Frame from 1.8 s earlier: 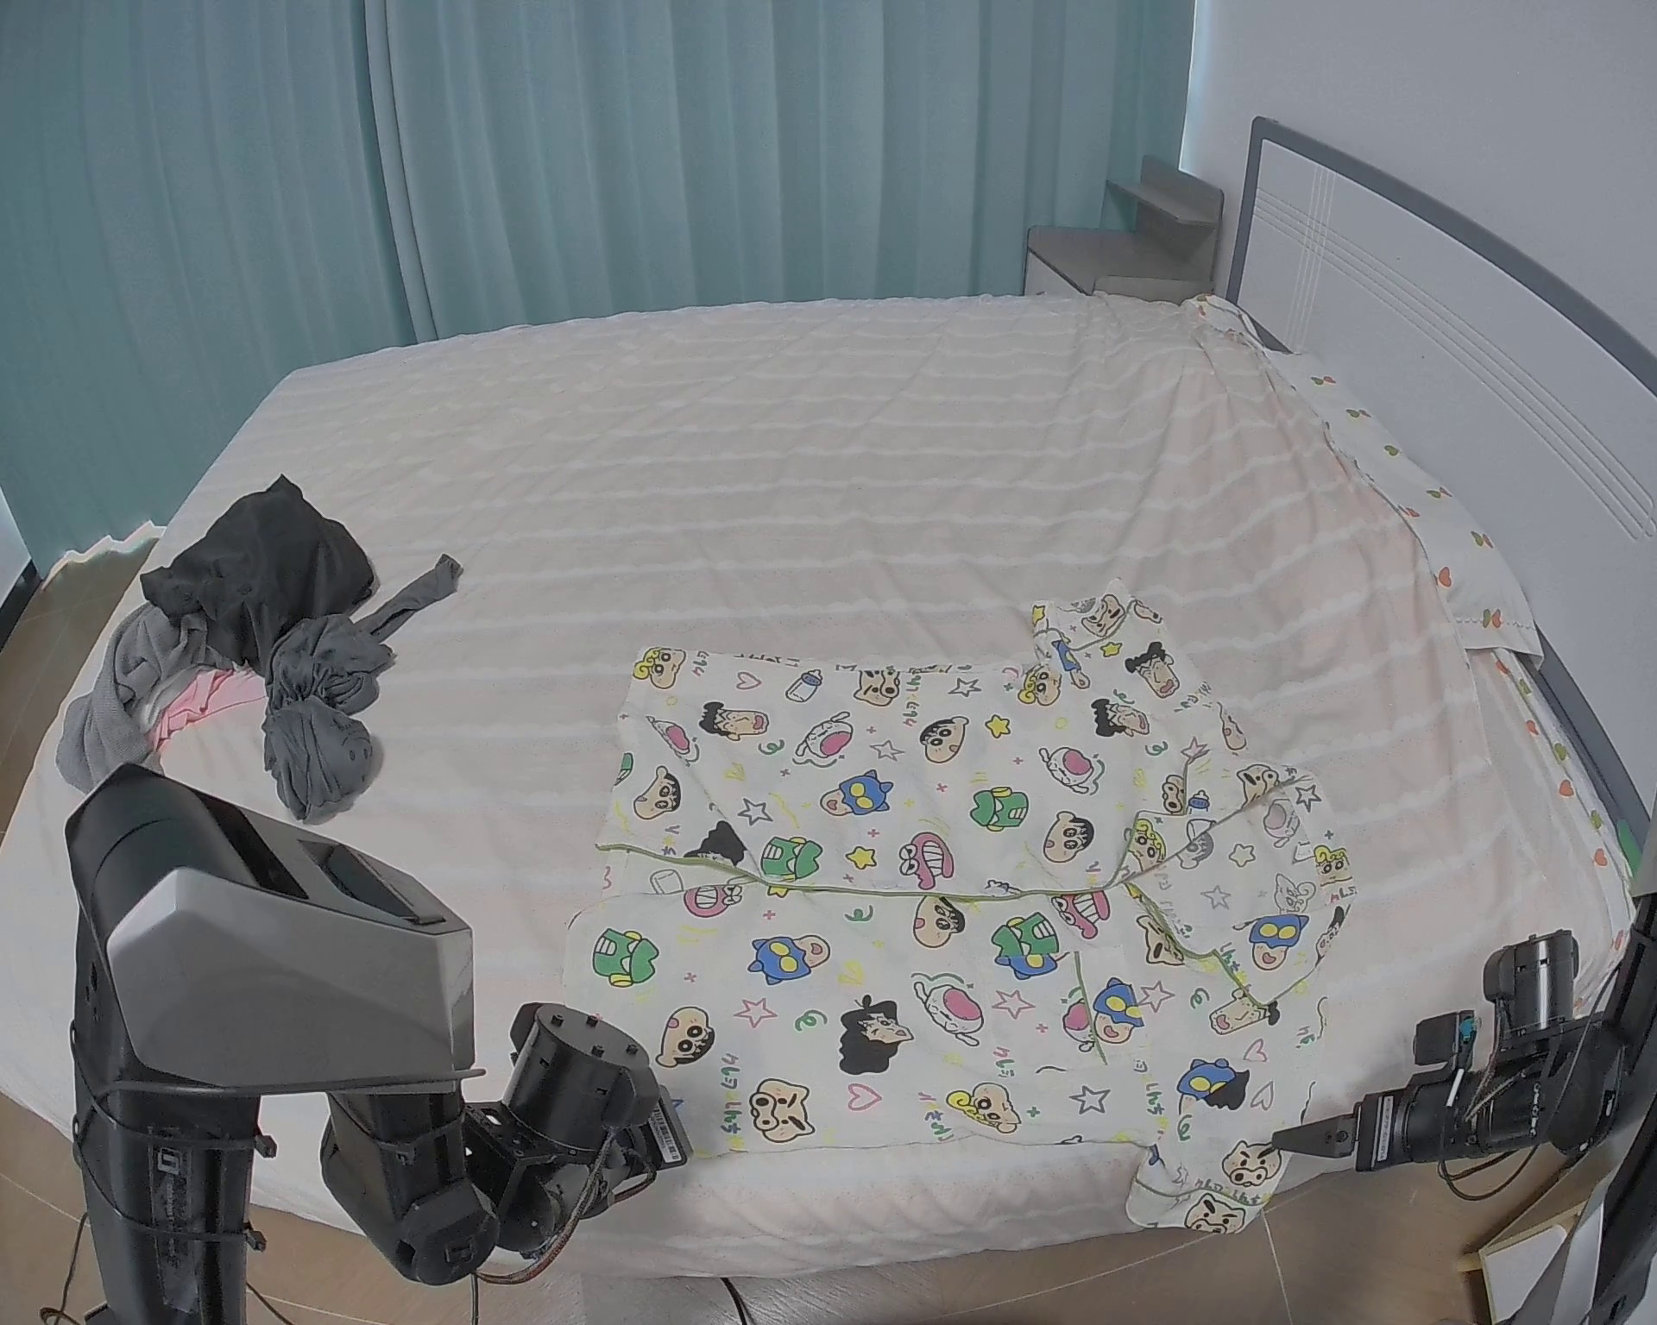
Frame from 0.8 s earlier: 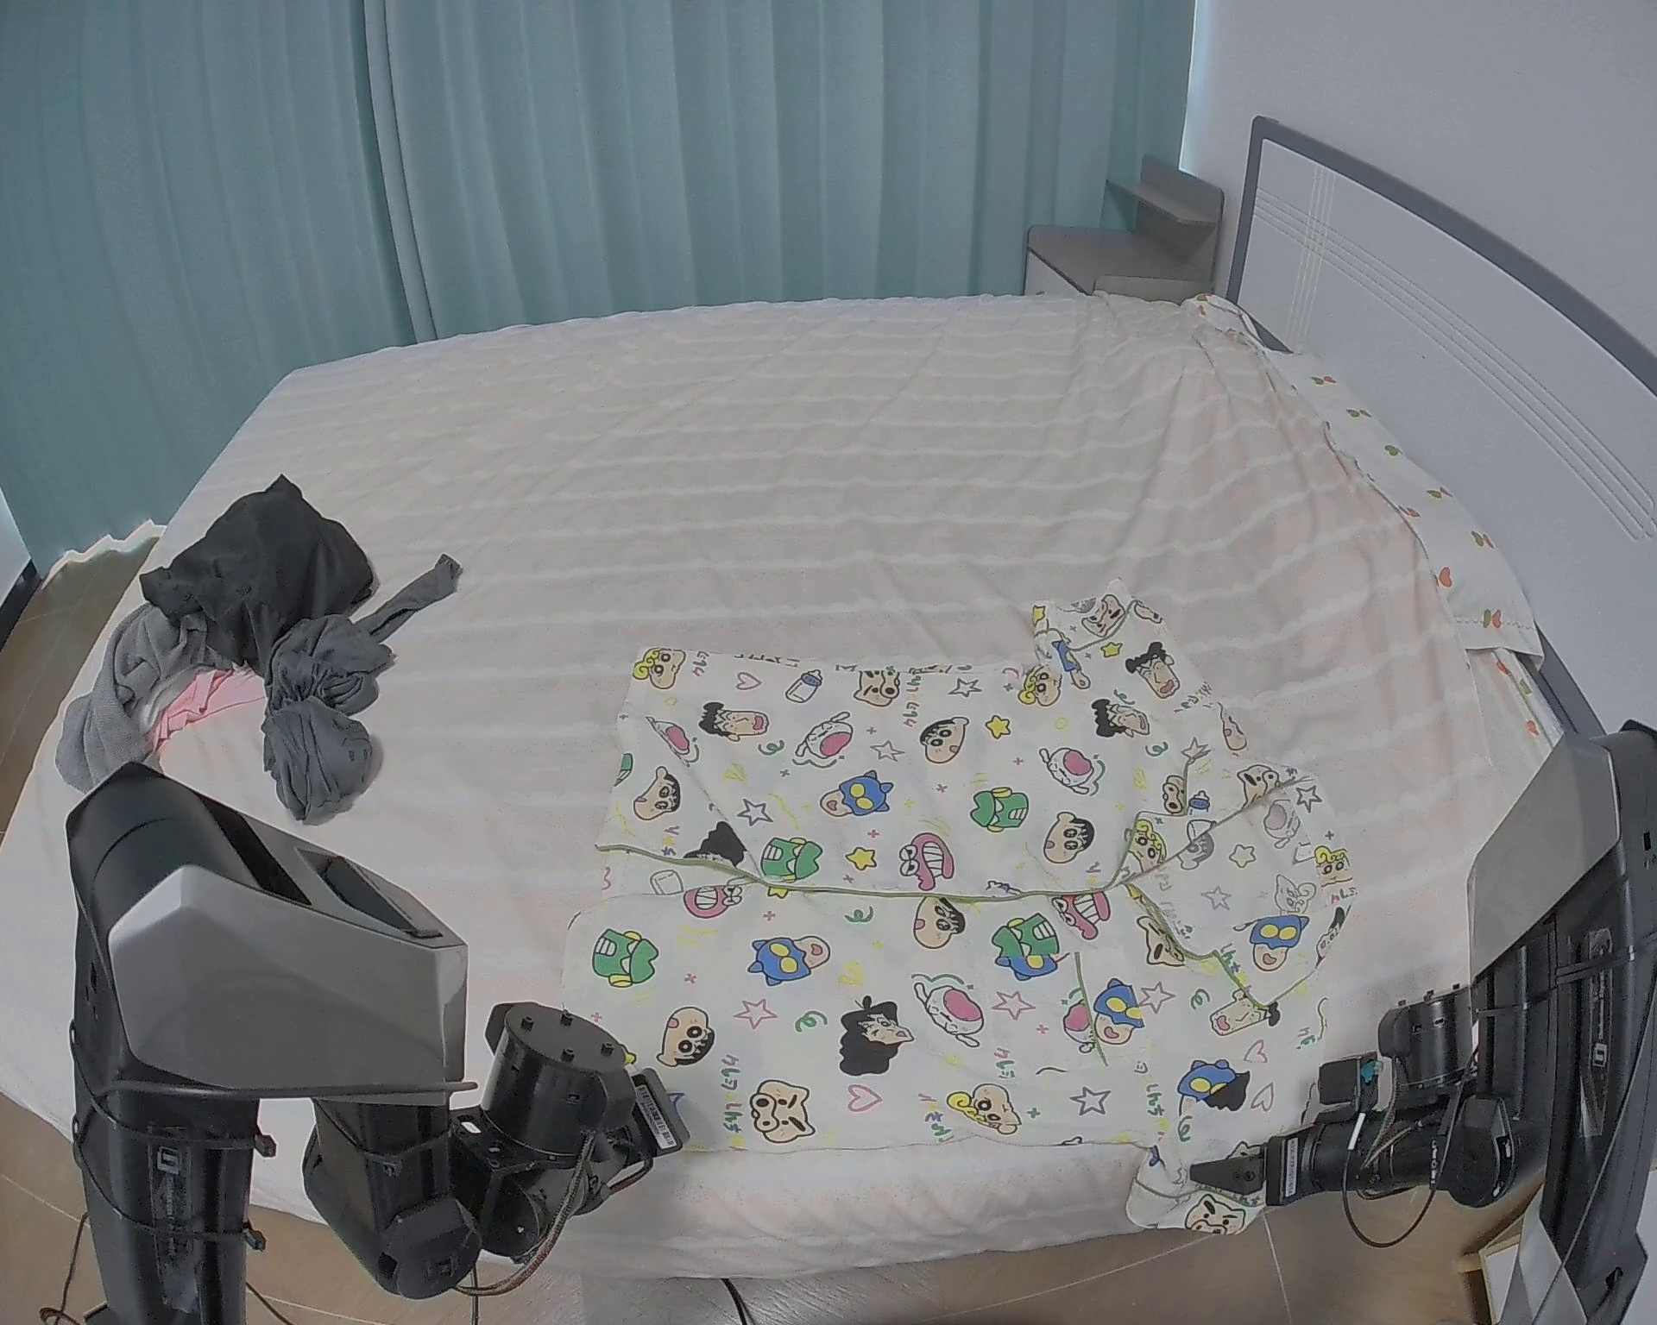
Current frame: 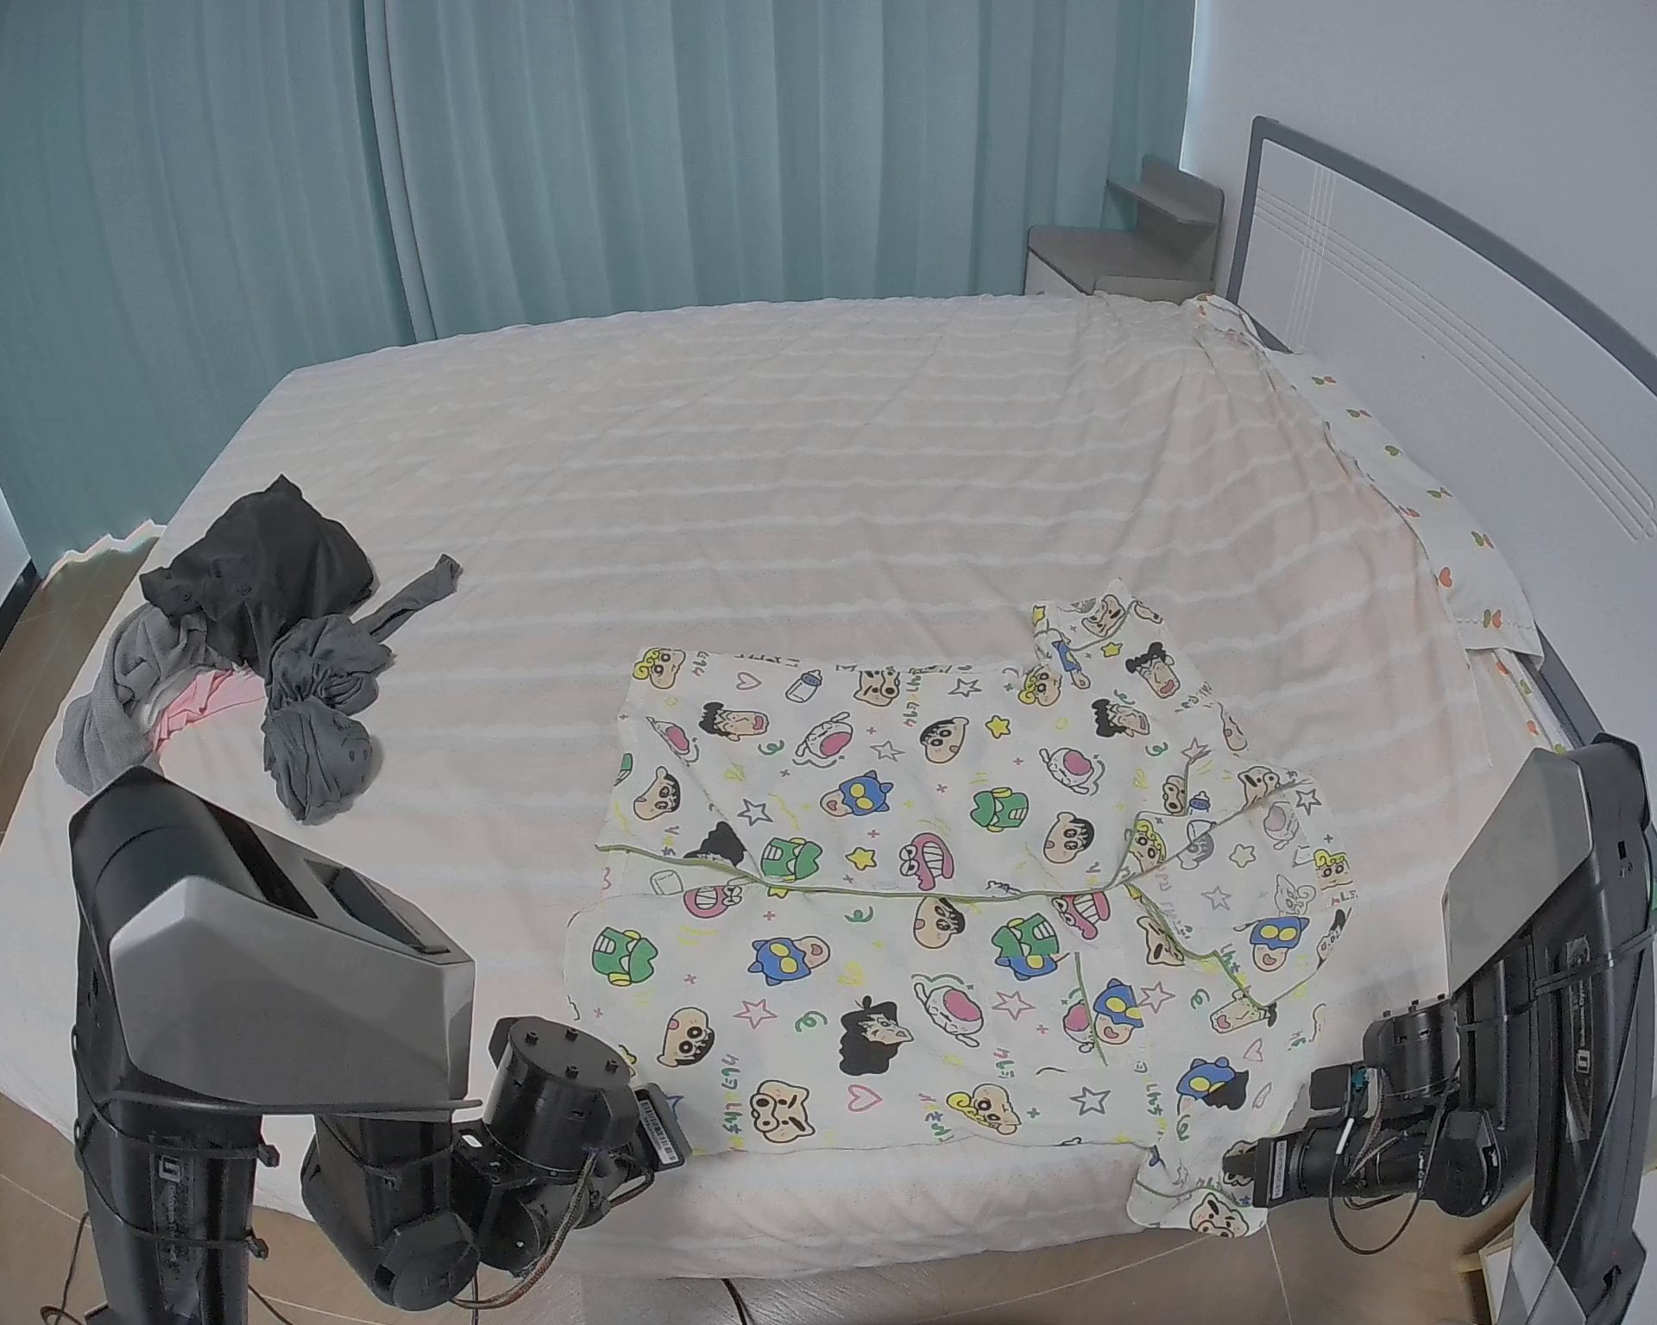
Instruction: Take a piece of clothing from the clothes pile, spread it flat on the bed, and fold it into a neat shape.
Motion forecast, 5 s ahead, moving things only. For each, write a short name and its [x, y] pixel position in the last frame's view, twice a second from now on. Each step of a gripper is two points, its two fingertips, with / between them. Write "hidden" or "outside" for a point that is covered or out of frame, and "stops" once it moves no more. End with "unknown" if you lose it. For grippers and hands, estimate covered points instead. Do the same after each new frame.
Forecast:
white cartoon-print pajama shirt: [968, 911] [968, 914] [968, 916] [969, 926] [971, 946] [972, 954] [974, 926] [975, 892] [970, 878] stops
robot's left gripper: [642, 1098]/[647, 1096] [629, 1104]/[634, 1103] [617, 1120]/[622, 1119] [602, 1139]/[607, 1138] [593, 1180]/[598, 1179] [590, 1194]/[595, 1193] [626, 1077]/[631, 1075] [619, 974]/[624, 971] [627, 921]/[632, 918] [633, 907]/[637, 904] [631, 901]/[637, 897]
robot's right gripper: [1228, 1154]/[1231, 1154] [1250, 1157]/[1253, 1157] [1262, 1172]/[1265, 1171] [1291, 1188]/[1294, 1187] [1305, 1207]/[1308, 1206] [1310, 1211]/[1313, 1210] [1331, 1112]/[1333, 1111] [1345, 1023]/[1347, 1023] [1340, 987]/[1342, 987] [1316, 933]/[1318, 933] [1301, 913]/[1303, 914]

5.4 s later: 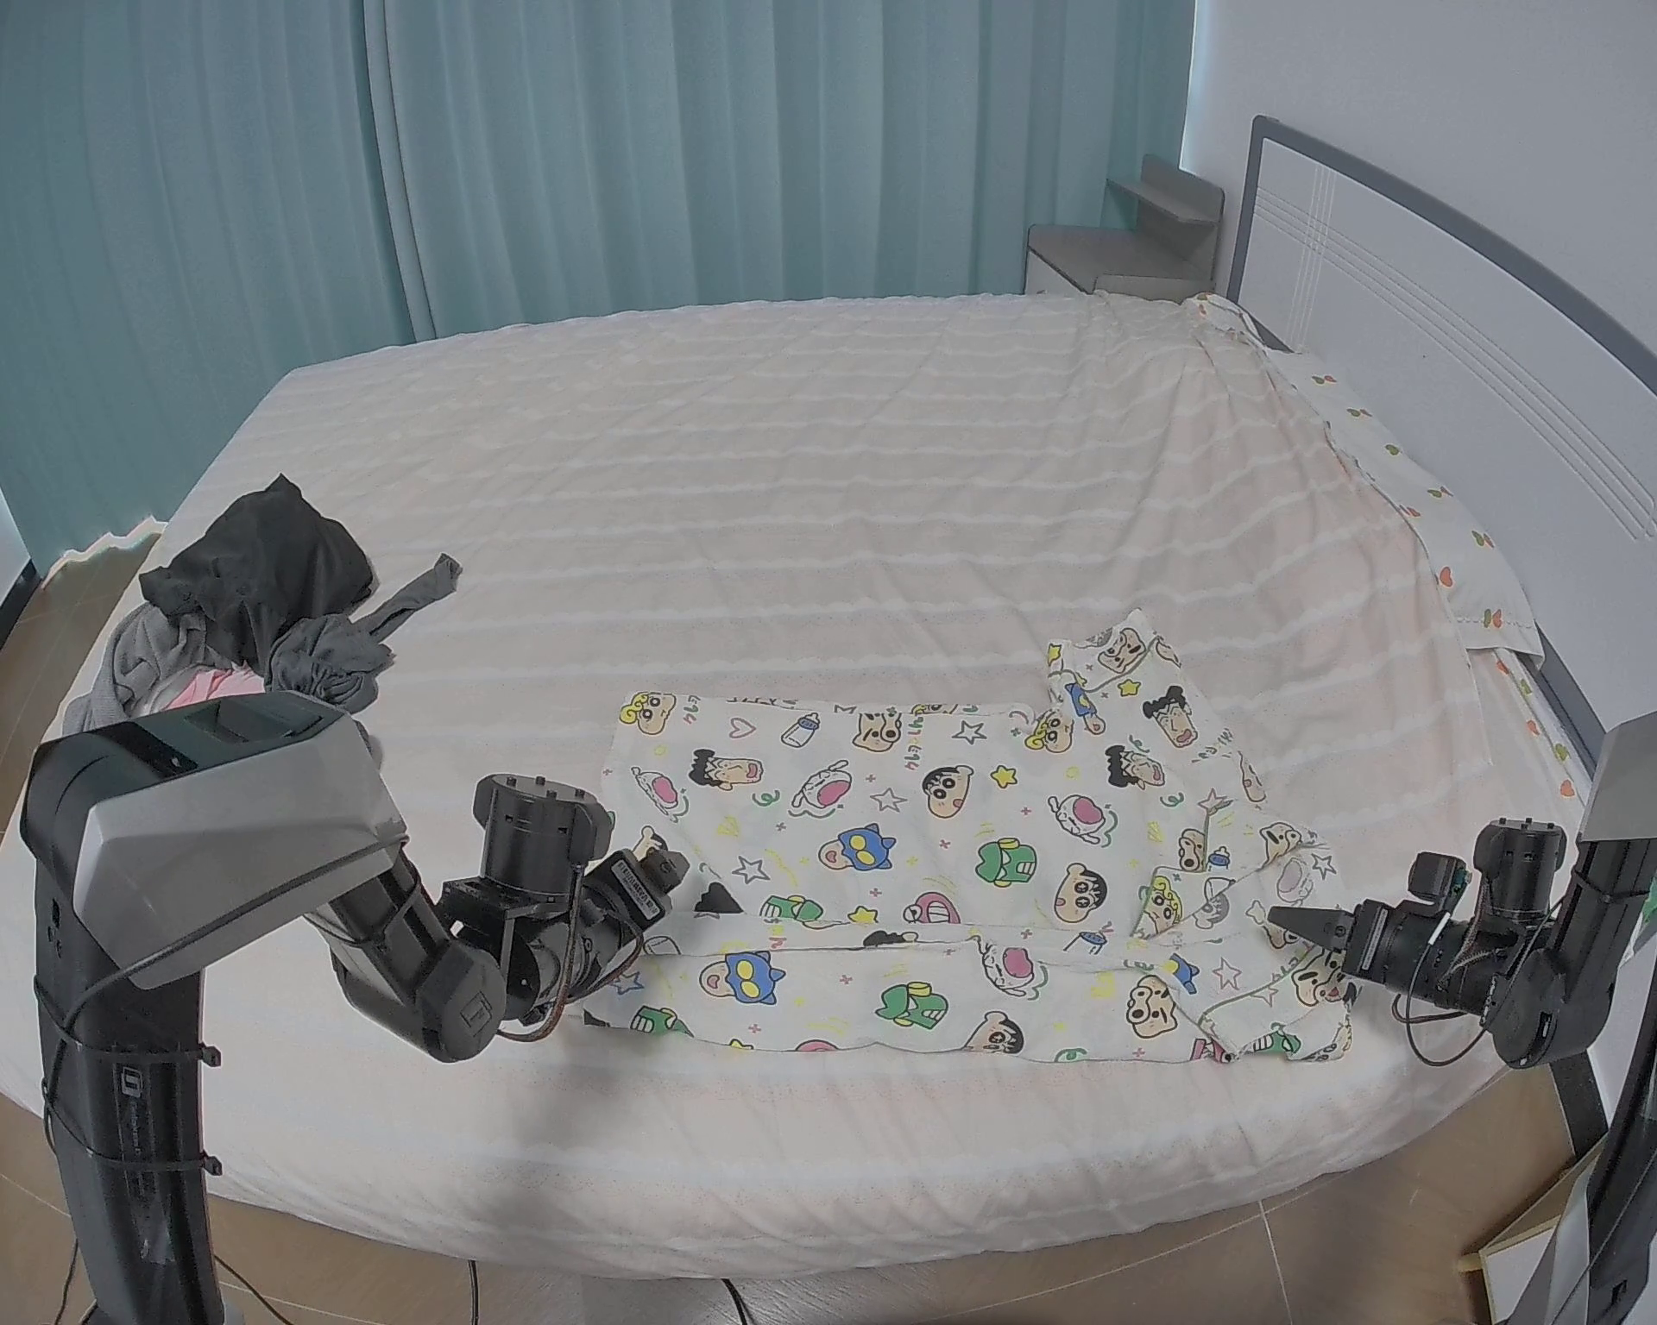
robot's left gripper: [586, 927]/[674, 858] [504, 890]/[578, 805] [500, 1040]/[559, 932] [508, 1106]/[553, 1021] [519, 1160]/[569, 1079] stops
robot's right gripper: [1275, 902]/[1326, 919] [1332, 876]/[1382, 910] [1323, 866]/[1357, 948] [1272, 921]/[1303, 1022] [1279, 924]/[1304, 1031] [1264, 916]/[1290, 1022] [1274, 976]/[1275, 979] [1273, 980]/[1274, 984] [1270, 953]/[1271, 957] [1273, 868]/[1275, 873] [1274, 864]/[1276, 868]

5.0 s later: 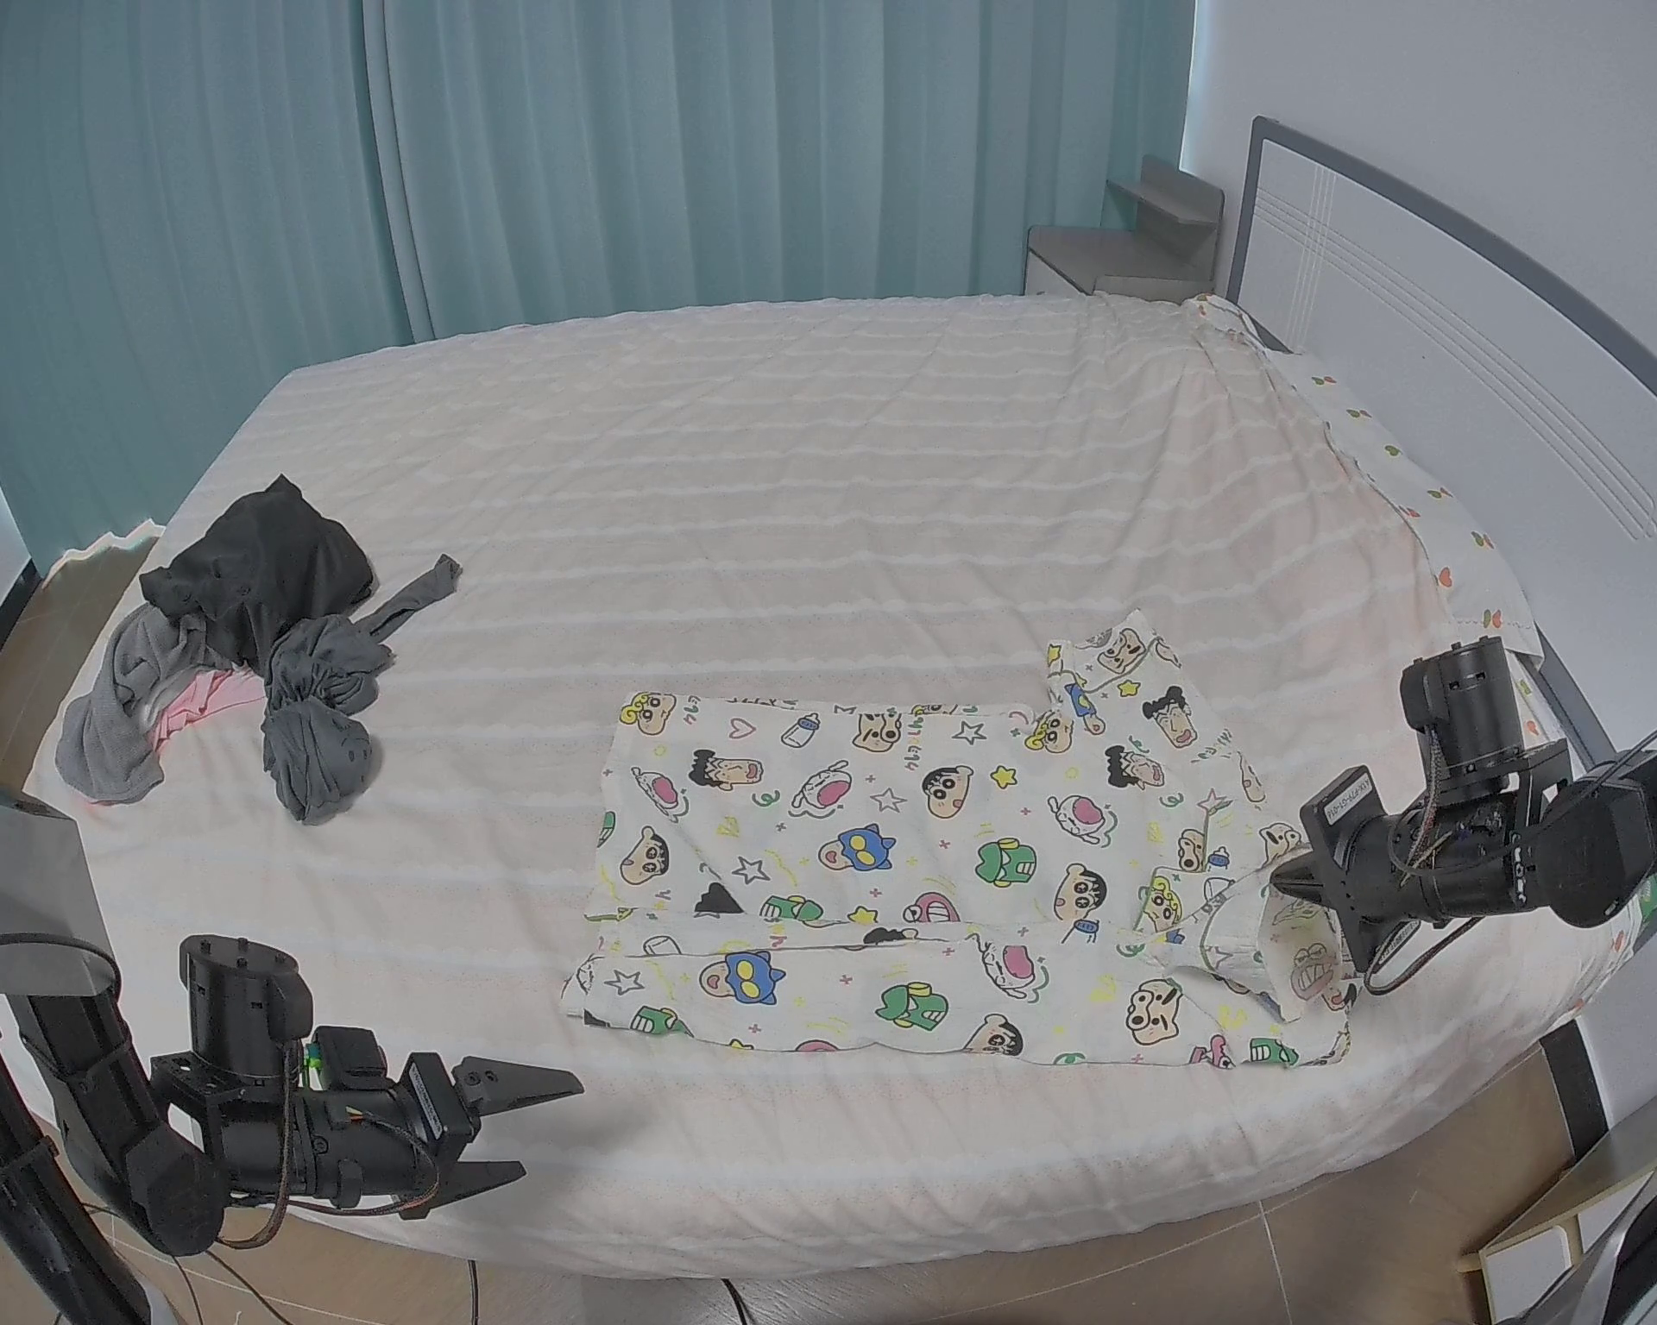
white cartoon-print pajama shirt: [968, 872] [968, 872] [968, 873] [968, 875] [968, 875] [968, 875] [968, 875] [971, 895] [979, 956] [964, 1002] [916, 1014]
robot's left gripper: [520, 1165]/[572, 1085] [520, 1165]/[572, 1085] [520, 1165]/[572, 1085] [520, 1165]/[572, 1086] [521, 1166]/[573, 1086] [521, 1166]/[572, 1086] [517, 1161]/[572, 1083] [528, 1101]/[595, 1030] [524, 1090]/[596, 1020] [529, 1080]/[607, 1011] [530, 1069]/[610, 998]
robot's right gripper: [1274, 864]/[1276, 868] [1273, 930]/[1275, 935] [1265, 992]/[1266, 996] [1240, 984]/[1278, 1083] [1269, 861]/[1305, 986] [1288, 863]/[1316, 975] [1322, 878]/[1348, 990] [1360, 815]/[1380, 934] [1355, 776]/[1379, 887] [1353, 781]/[1380, 890] [1349, 792]/[1377, 900]

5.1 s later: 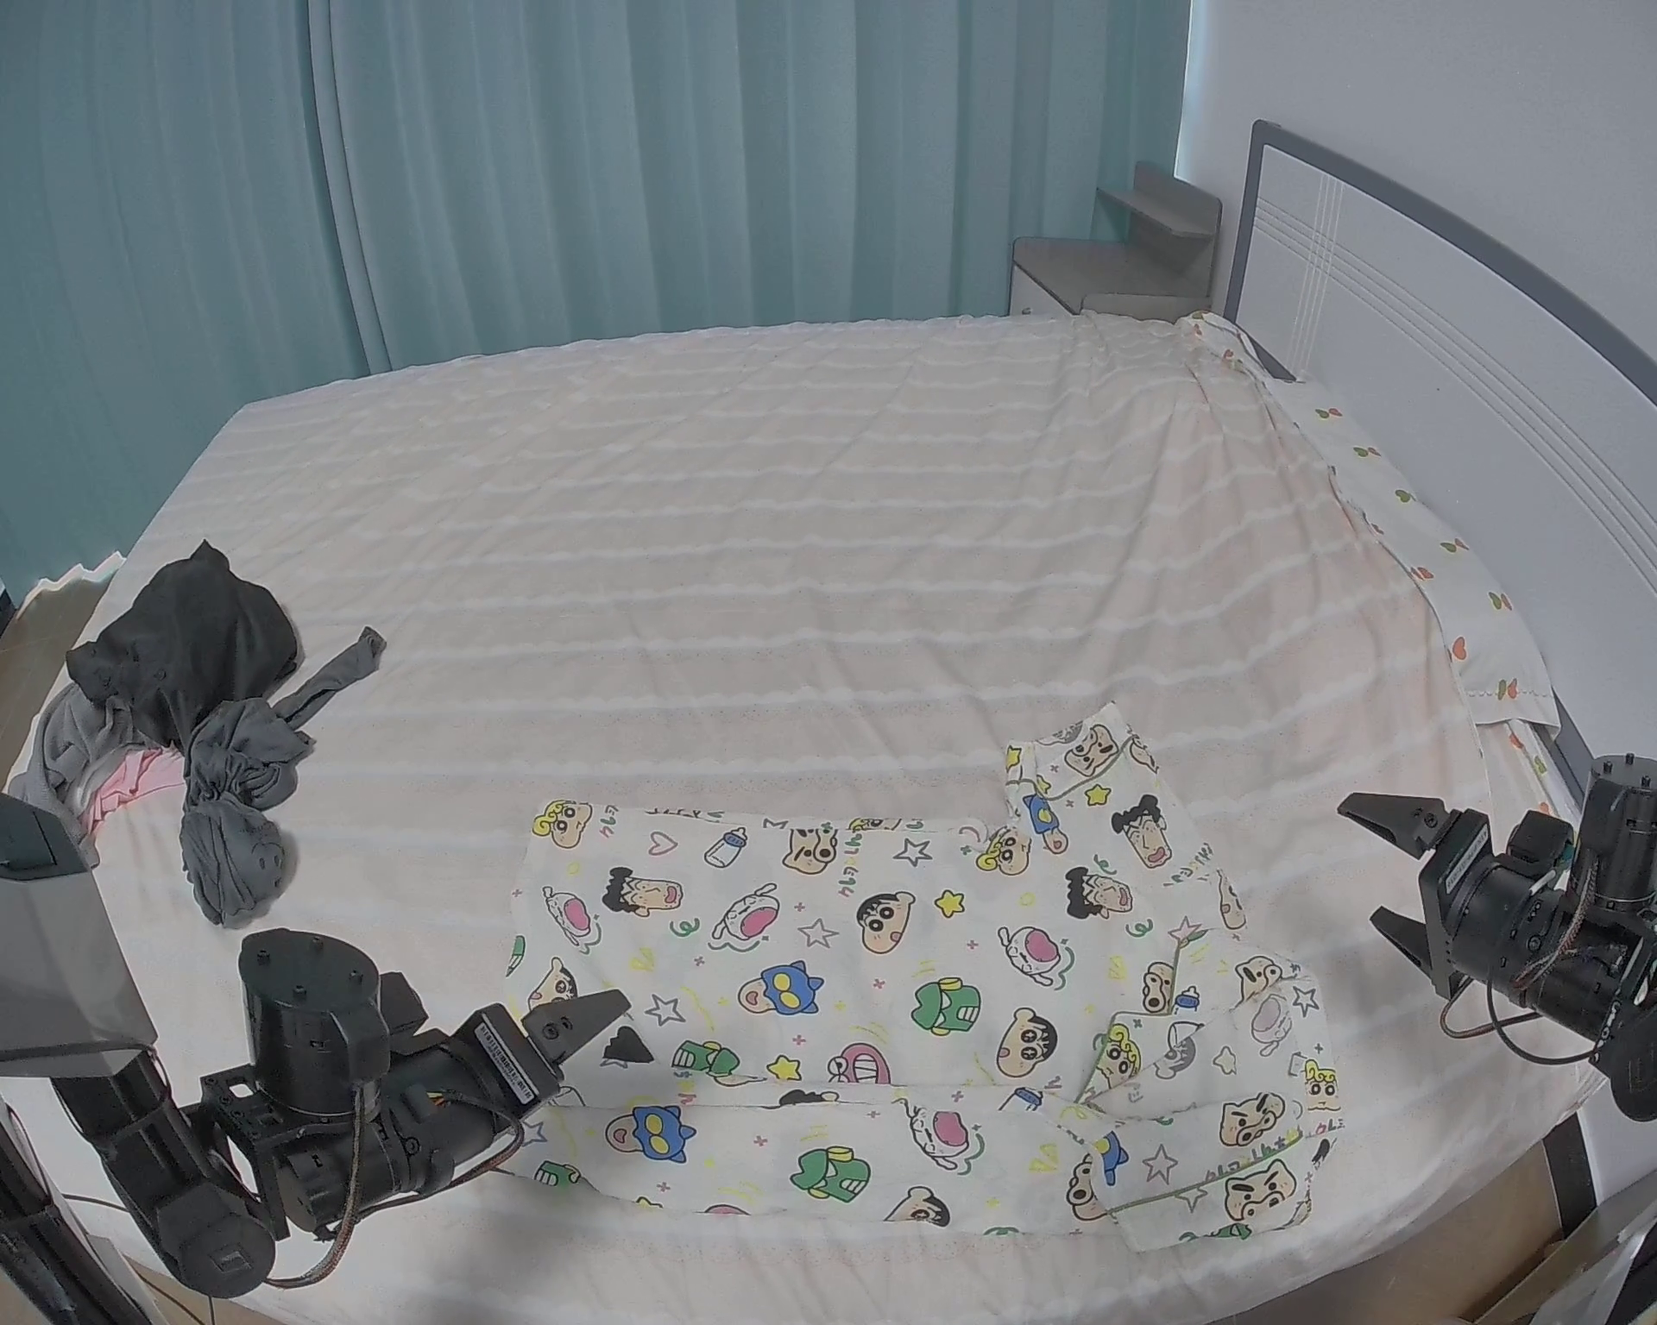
white cartoon-print pajama shirt: [906, 1017] [909, 1061] stops
robot's left gripper: [532, 1069]/[612, 998] [517, 1041]/[607, 984] [455, 895]/[566, 889] [502, 843]/[602, 845] [519, 860]/[615, 863] [555, 867]/[593, 869] [565, 871]/[570, 871] [554, 848]/[558, 848] [556, 845]/[561, 845] [549, 837]/[553, 837] [541, 831]/[545, 831]
robot's right gripper: [1348, 794]/[1376, 902] [1345, 800]/[1374, 906] [1329, 823]/[1362, 923] [1320, 840]/[1357, 937] [1310, 854]/[1349, 947] [1284, 846]/[1346, 912] [1187, 800]/[1269, 836] [1107, 805]/[1190, 828] [1105, 823]/[1139, 832] [1139, 788]/[1143, 789] [1147, 802]/[1151, 804]

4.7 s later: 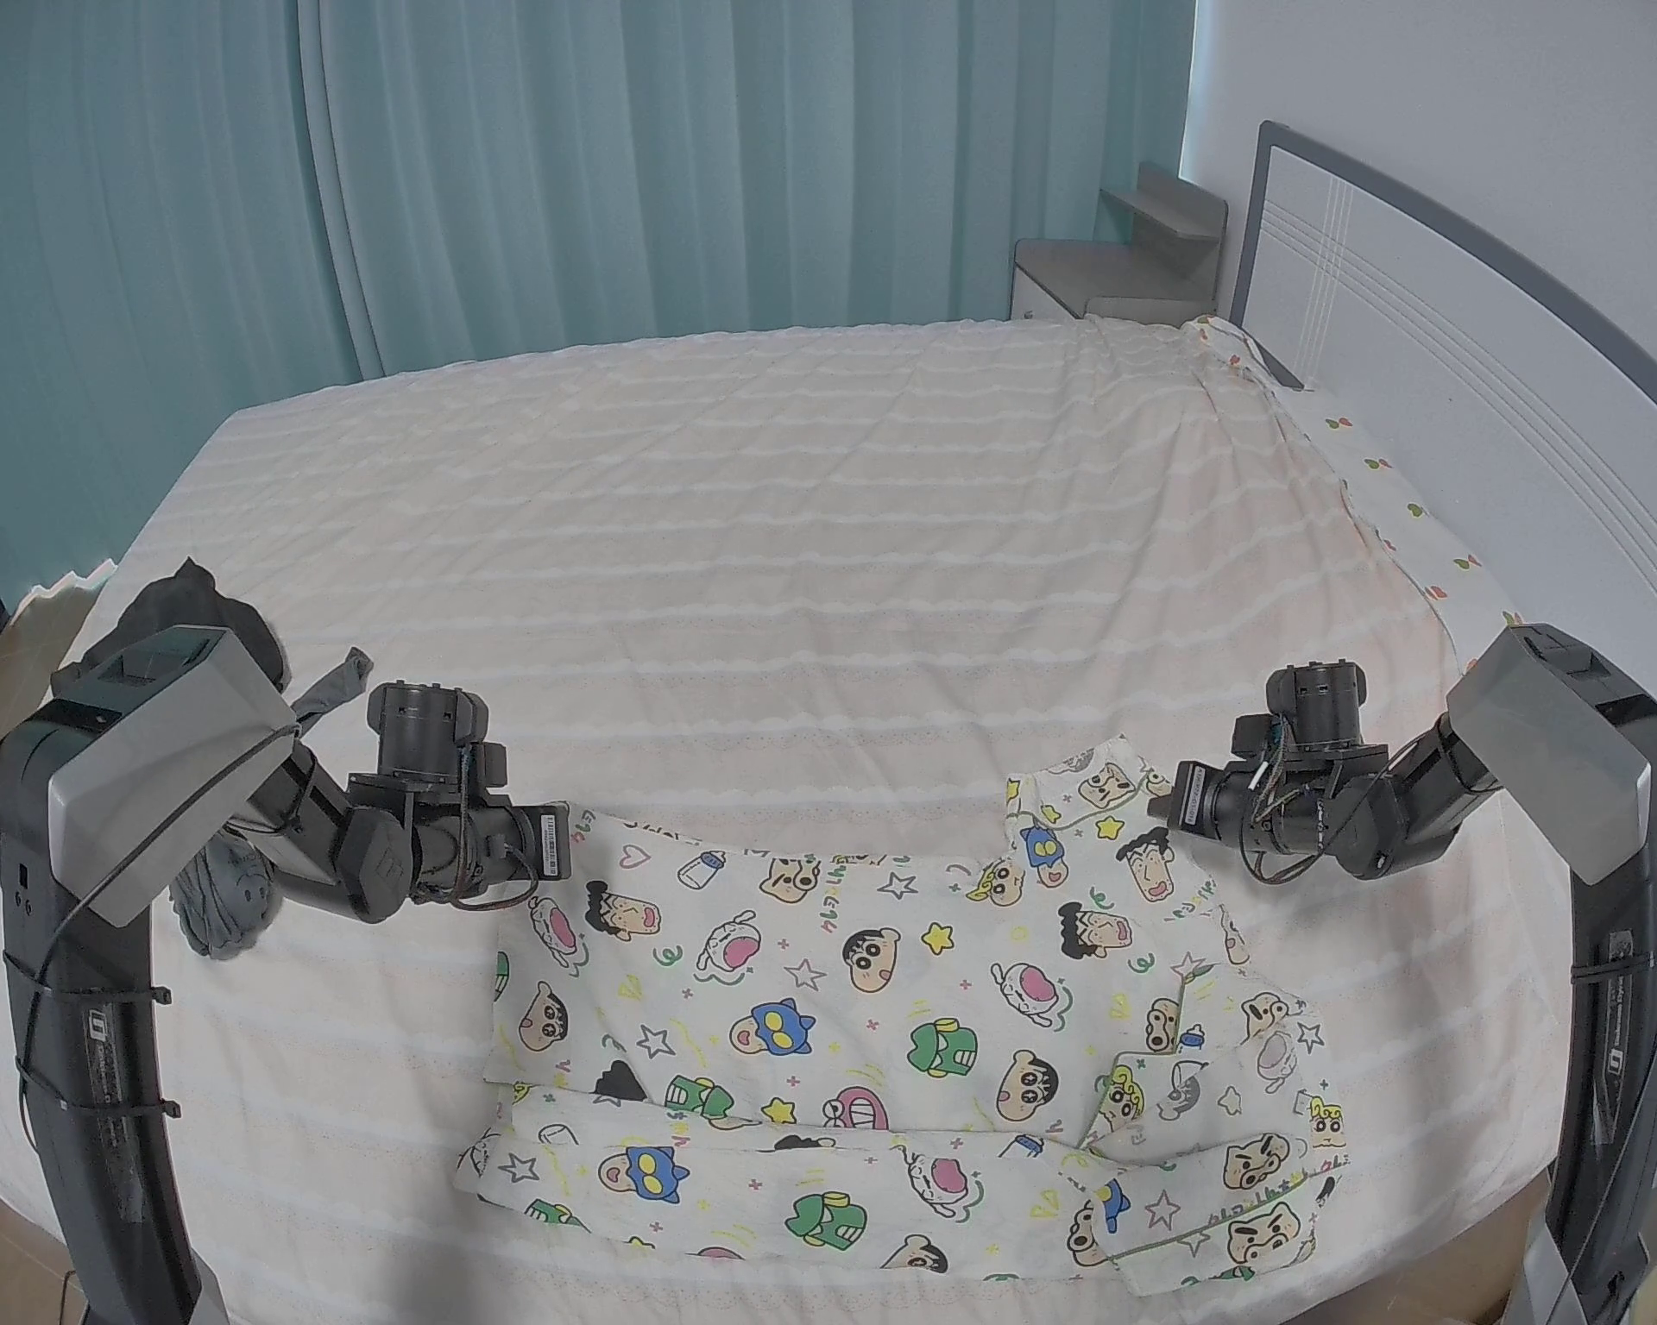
white cartoon-print pajama shirt: [906, 1051] [906, 1053] [906, 1053] [904, 1046] [906, 1039] [906, 1044] [908, 1071] [910, 1104] [912, 1124] stops
robot's left gripper: [544, 830]/[549, 830] [540, 834]/[545, 834] [543, 837]/[547, 837] [546, 825]/[550, 825] [533, 821]/[538, 821] [523, 829]/[528, 829] [509, 865]/[514, 865] [513, 955]/[518, 956] [522, 1027]/[527, 1029] [520, 1084]/[545, 1092] [460, 1043]/[566, 1056]
robot's right gripper: [1149, 795]/[1153, 796] [1118, 796]/[1159, 809] [1075, 816]/[1145, 838] [1110, 836]/[1113, 837] [1141, 803]/[1144, 804] [1157, 820]/[1160, 821] [1181, 882]/[1183, 882] [1198, 967]/[1201, 967] [1201, 1046]/[1203, 1045] [1186, 1094]/[1227, 1074] [1211, 1086]/[1278, 1059]

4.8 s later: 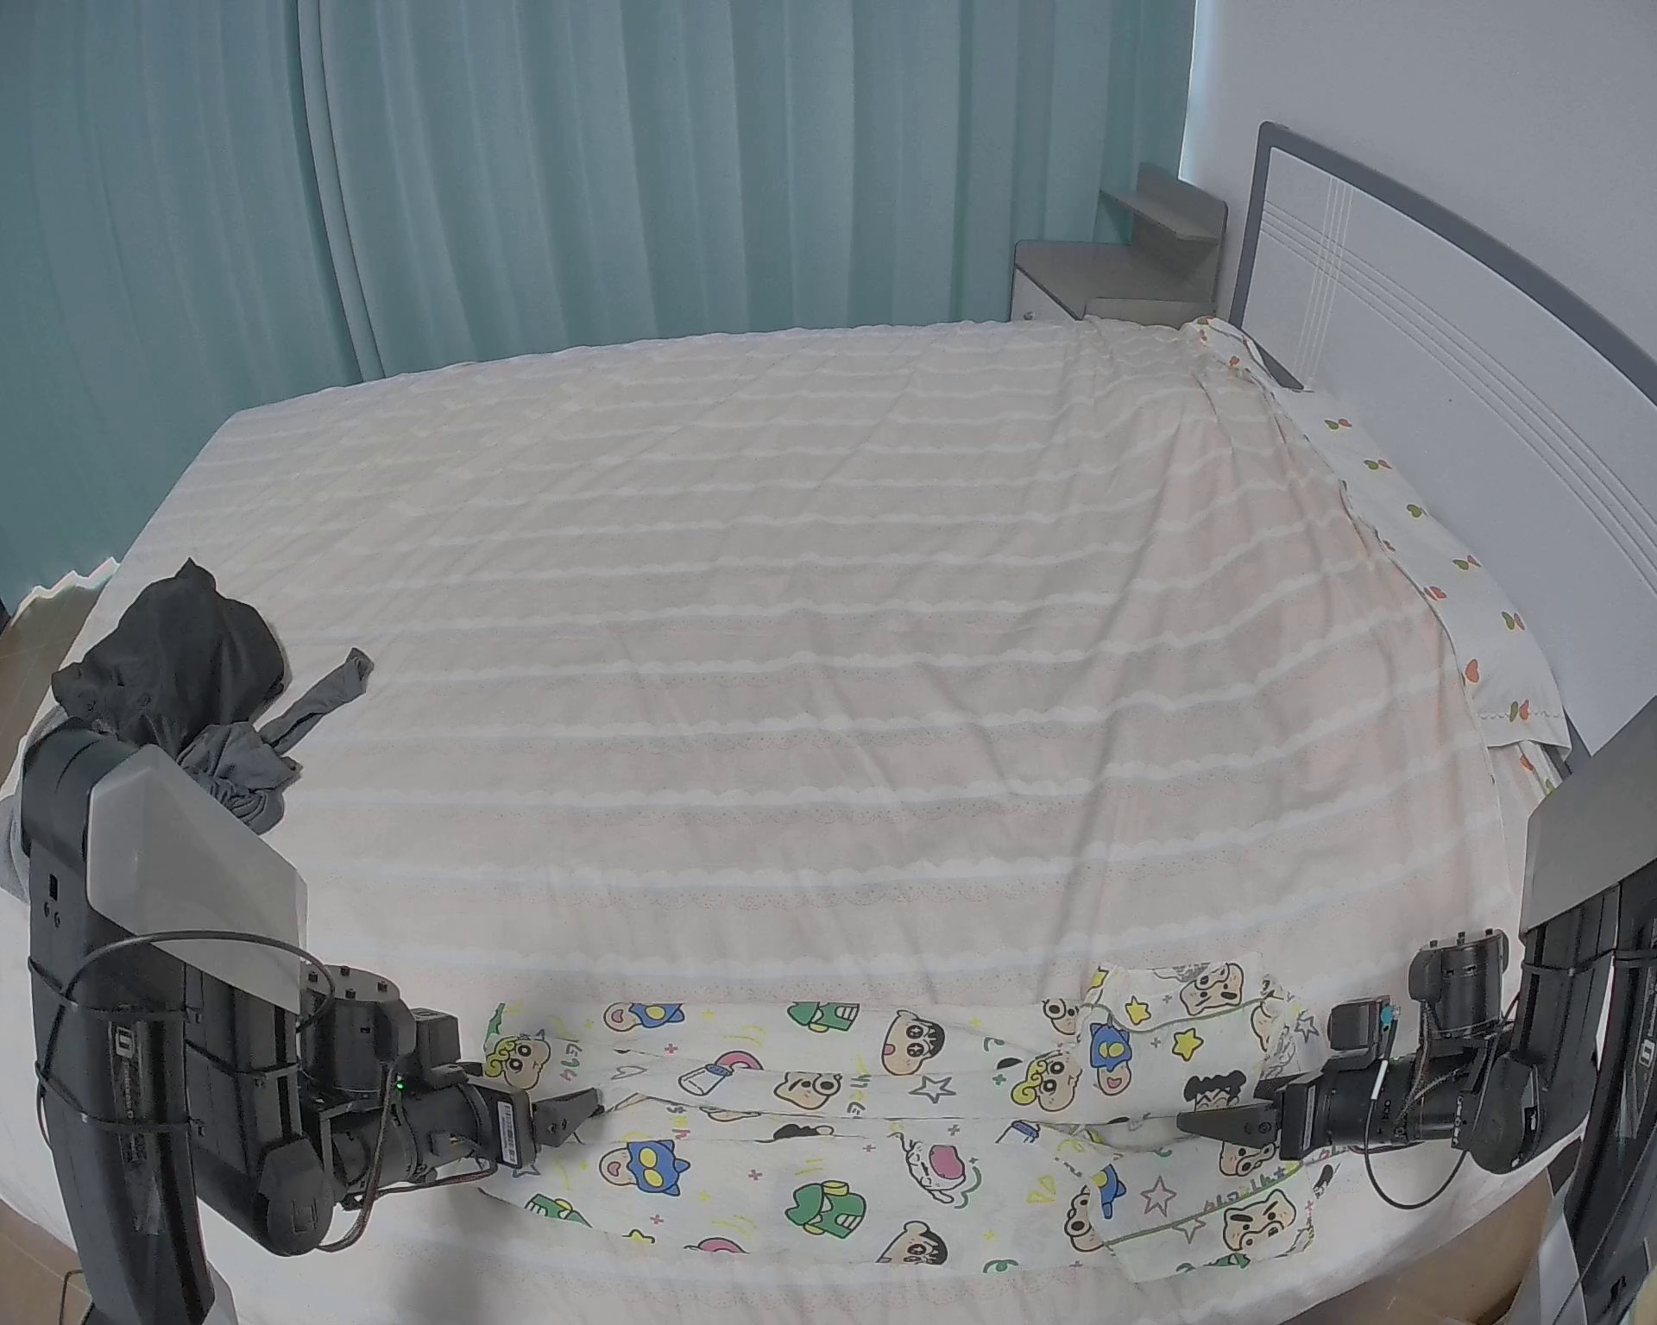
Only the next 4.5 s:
robot's left gripper: [479, 1068]/[587, 1094] [422, 1002]/[517, 992] [426, 1011]/[498, 962] [437, 1038]/[502, 980] [437, 1046]/[504, 988] [415, 1023]/[490, 970] [458, 1085]/[537, 1018] [492, 1033]/[564, 952] [521, 1027]/[555, 992] [525, 991]/[529, 988]
robot's right gripper: [1182, 1109]/[1249, 1081] [1266, 1016]/[1330, 1001] [1186, 942]/[1249, 943] [1142, 973]/[1212, 989] [1150, 1040]/[1223, 1057] [1196, 1016]/[1264, 1035] [1294, 875]/[1331, 934] [1338, 820]/[1359, 889] stops

